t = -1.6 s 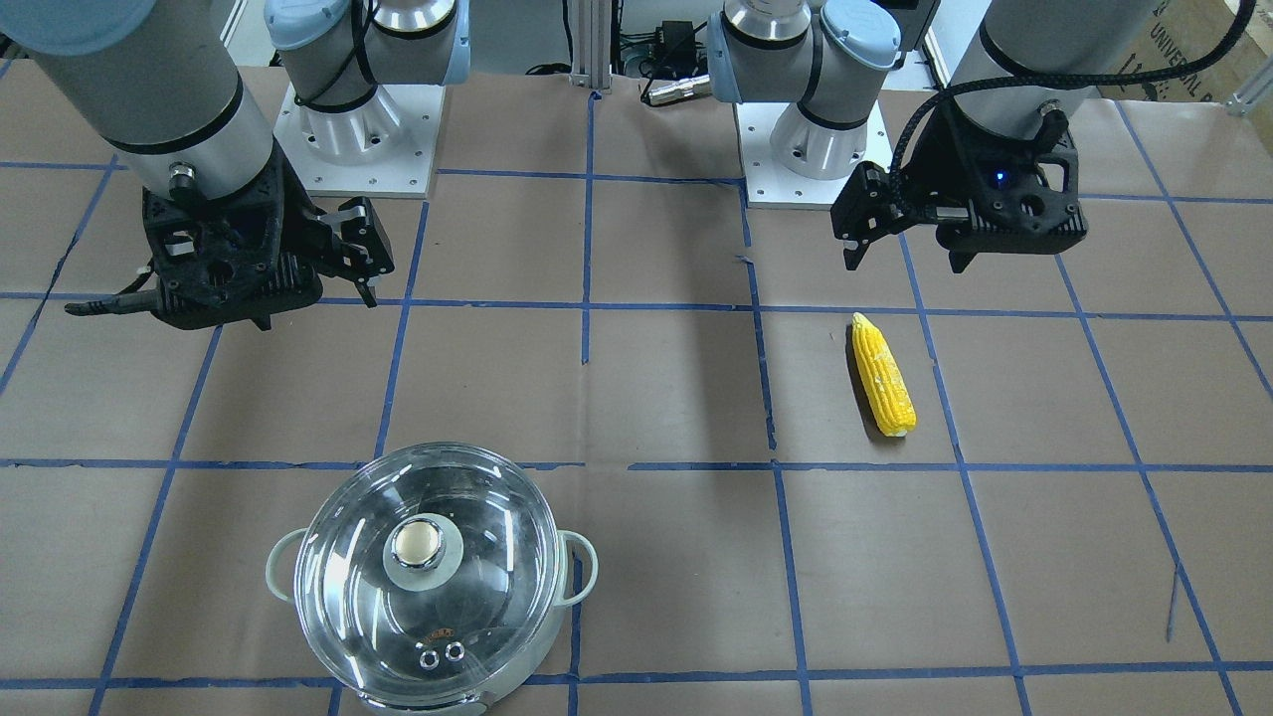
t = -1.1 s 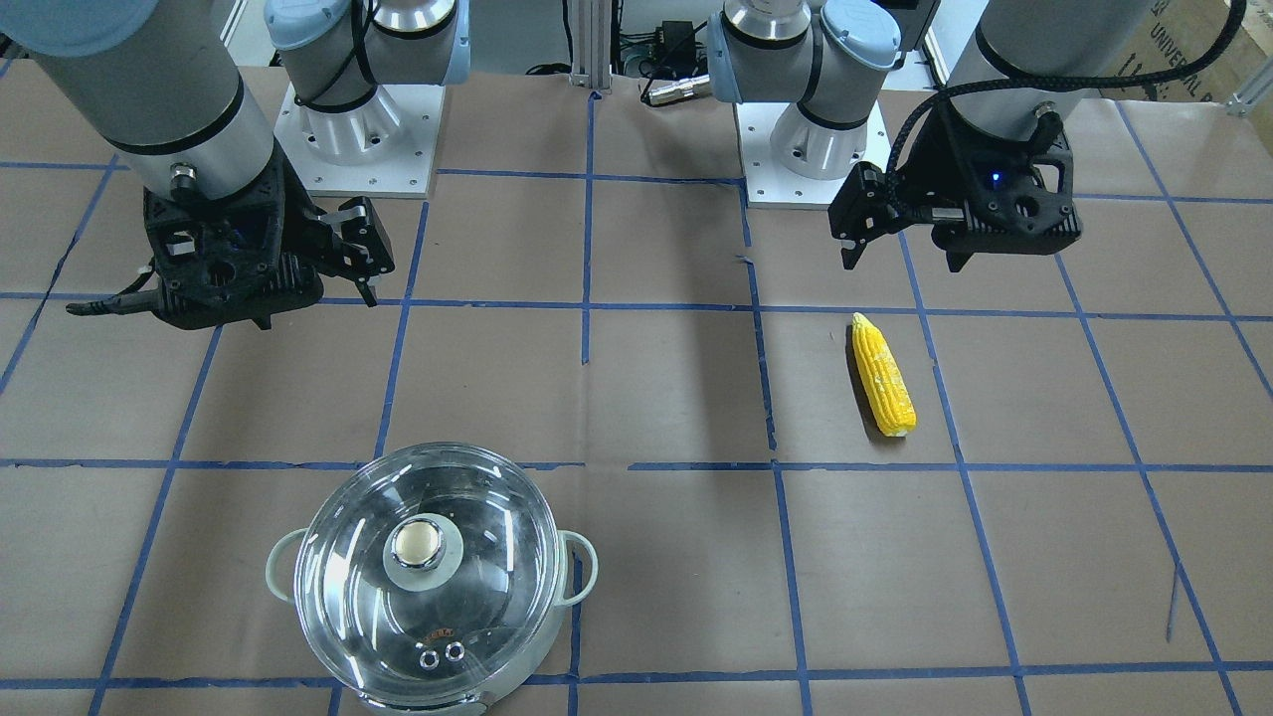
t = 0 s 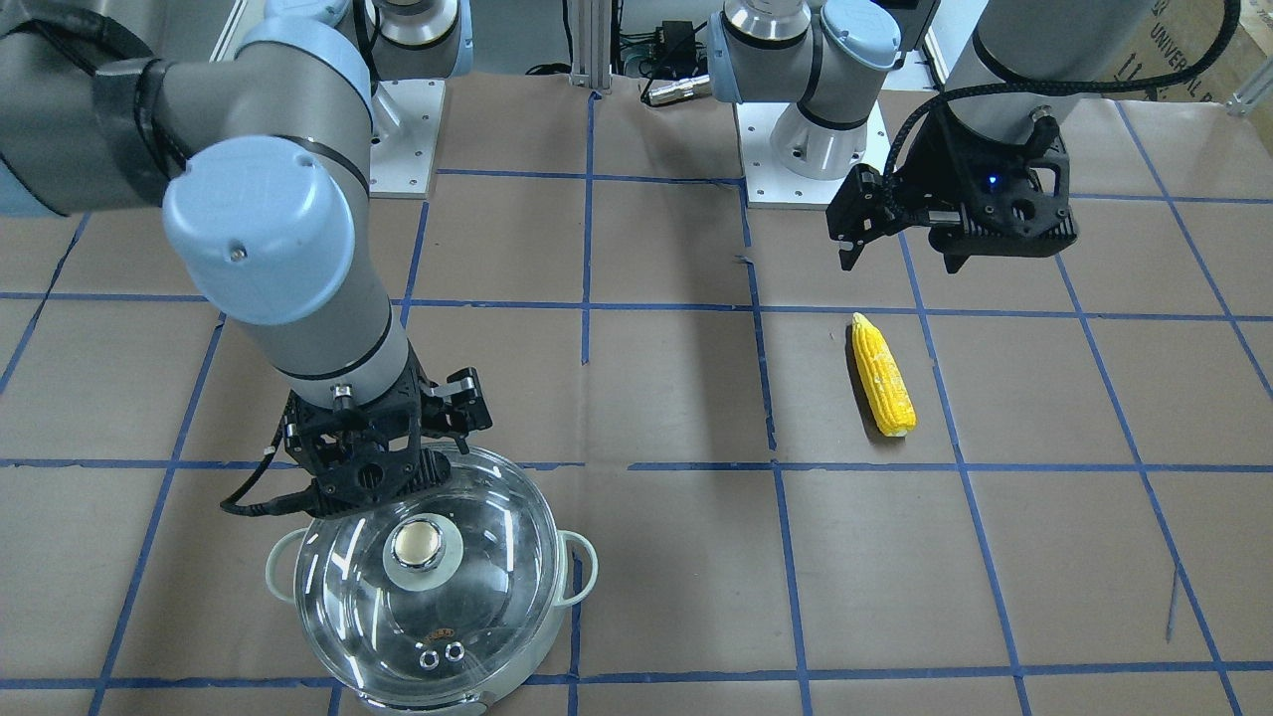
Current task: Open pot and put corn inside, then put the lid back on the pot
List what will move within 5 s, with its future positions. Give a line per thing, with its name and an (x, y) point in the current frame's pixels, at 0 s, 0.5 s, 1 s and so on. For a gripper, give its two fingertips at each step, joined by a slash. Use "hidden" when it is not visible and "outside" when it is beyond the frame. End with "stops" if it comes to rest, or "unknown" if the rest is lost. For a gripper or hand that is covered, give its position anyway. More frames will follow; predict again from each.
glass pot lid with knob: (426, 573) (426, 573) (426, 573) (425, 572) (411, 543) (396, 513) (373, 469) (349, 423) (325, 377) (324, 368) (327, 364)
robot's left gripper: (944, 265)/(848, 263) (943, 265)/(847, 262) (943, 263)/(848, 260) (942, 263)/(847, 261) (940, 267)/(845, 264) (940, 265)/(845, 262) (949, 269)/(858, 262) (971, 320)/(891, 313) (956, 376)/(886, 368) (927, 390)/(866, 386) (905, 400)/(867, 398)
robot's right gripper: (461, 447)/(373, 471) (466, 500)/(383, 524) (465, 515)/(388, 537) (463, 531)/(390, 552) (451, 532)/(398, 548) (420, 484)/(363, 500) (348, 372)/(286, 388) (329, 324)/(268, 339) (336, 332)/(276, 347) stops

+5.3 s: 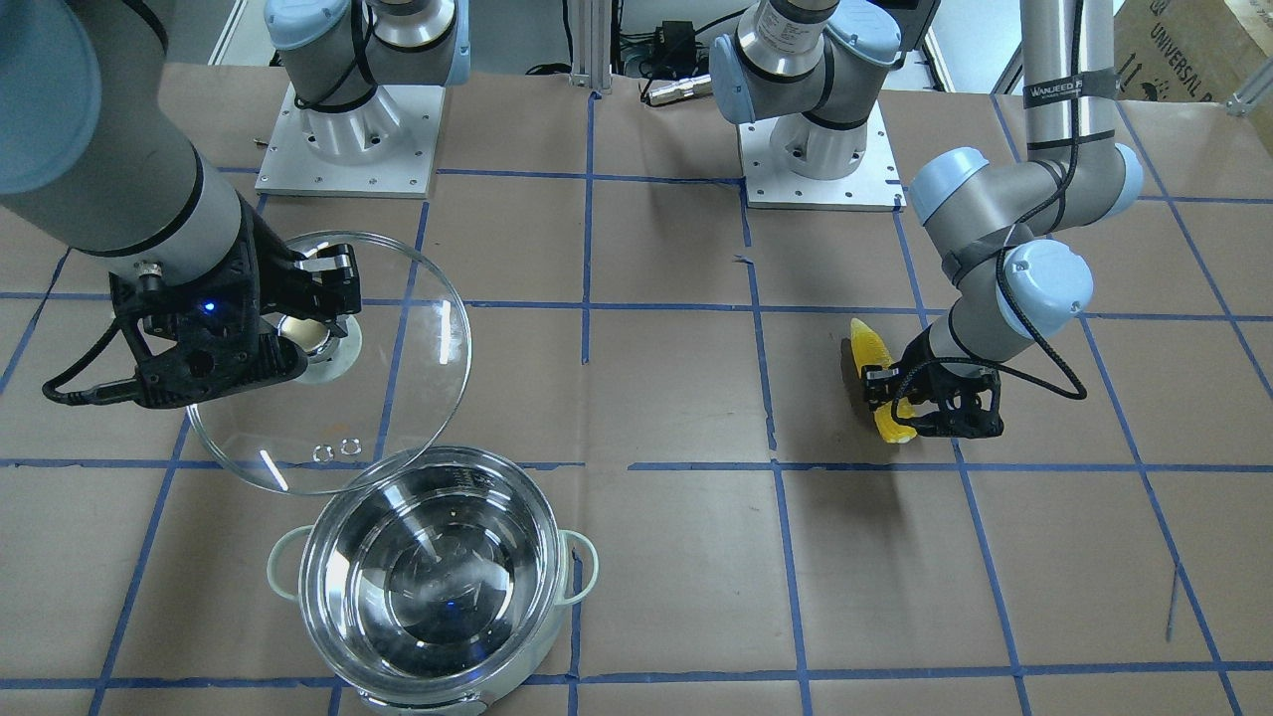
glass pot lid with knob: (328, 362) (333, 350) (330, 350) (325, 352) (320, 353) (315, 363) (309, 375) (346, 442) (388, 513) (418, 563) (422, 569)
yellow corn cob: (881, 382) (824, 413) (737, 457) (620, 508) (503, 558) (450, 580) (428, 589) stops
robot's left gripper: (895, 406)/(870, 406) (842, 439)/(819, 438) (751, 487)/(727, 486) (623, 550)/(595, 548) (506, 593)/(476, 590) (517, 598)/(442, 589) (587, 572)/(491, 563) (716, 506)/(619, 498) (840, 380)/(746, 370) (894, 318)/(797, 312) (927, 288)/(831, 284)
robot's right gripper: (341, 327)/(283, 341) (351, 308)/(295, 321) (347, 311)/(290, 324) (344, 313)/(287, 326) (341, 315)/(285, 328) (324, 314)/(268, 326) (327, 325)/(269, 336) (359, 399)/(302, 413) (411, 484)/(355, 502) (440, 532)/(386, 551) (444, 539)/(392, 558)

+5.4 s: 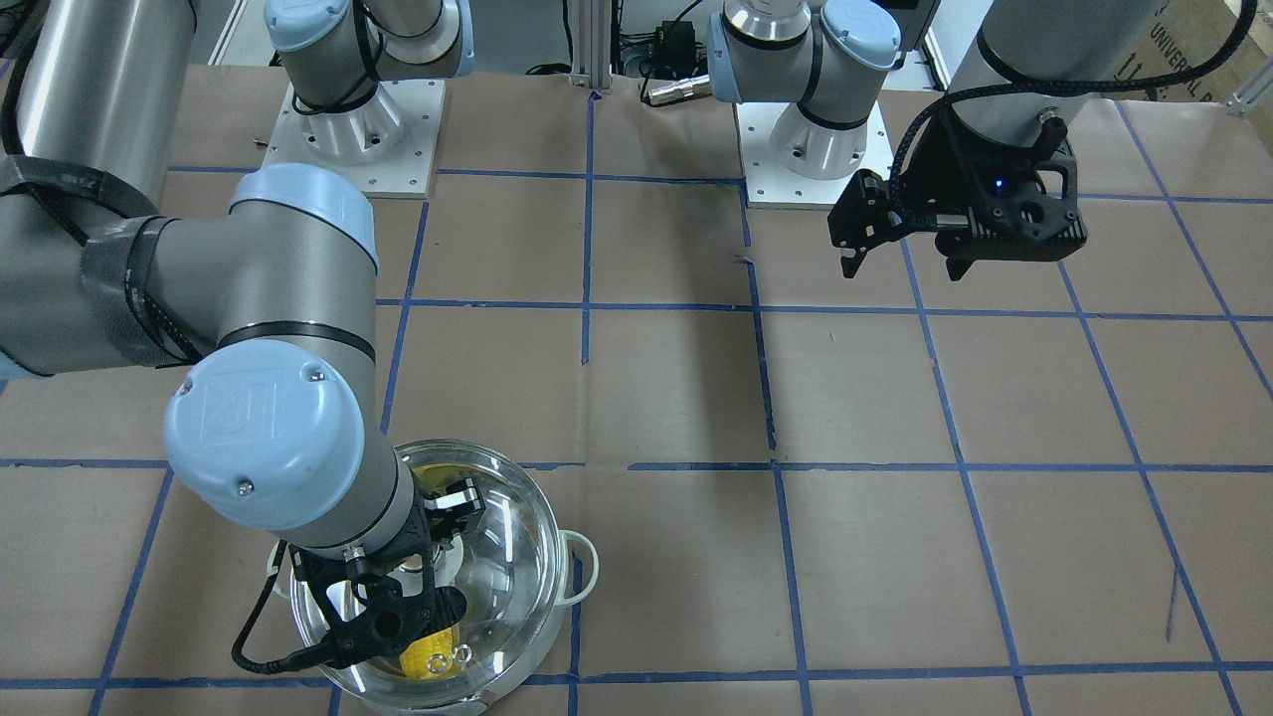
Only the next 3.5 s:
robot's right gripper: (445, 538)/(393, 557) (444, 534)/(392, 553) (445, 531)/(392, 550) (444, 534)/(392, 553) (445, 538)/(391, 558) (451, 536)/(383, 562) (420, 491)/(341, 517) (370, 358)/(279, 380)

